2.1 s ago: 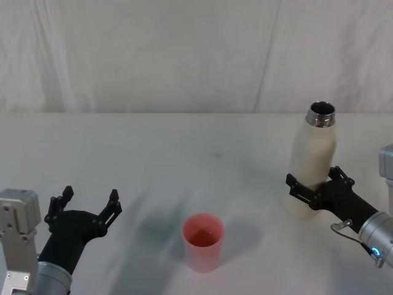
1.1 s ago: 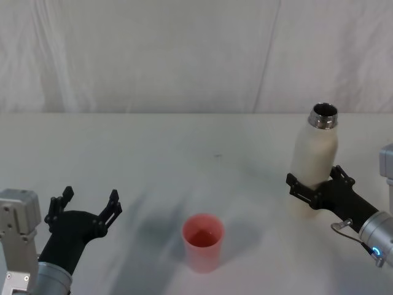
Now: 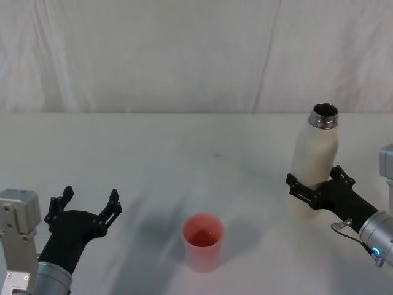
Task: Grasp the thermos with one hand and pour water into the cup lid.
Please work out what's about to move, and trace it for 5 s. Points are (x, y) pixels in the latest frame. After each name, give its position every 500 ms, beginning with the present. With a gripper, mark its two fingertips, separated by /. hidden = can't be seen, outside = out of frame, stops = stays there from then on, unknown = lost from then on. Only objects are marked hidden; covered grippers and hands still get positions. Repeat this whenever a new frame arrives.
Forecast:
robot's right gripper: (283, 174)/(314, 162) (283, 174)/(314, 162) (283, 174)/(314, 162) (284, 175)/(314, 163) (284, 174)/(314, 163) (290, 176)/(321, 164) (295, 179)/(326, 167) (300, 185)/(331, 173) (307, 191)/(340, 178) (303, 199)/(337, 184) (287, 209)/(320, 191)

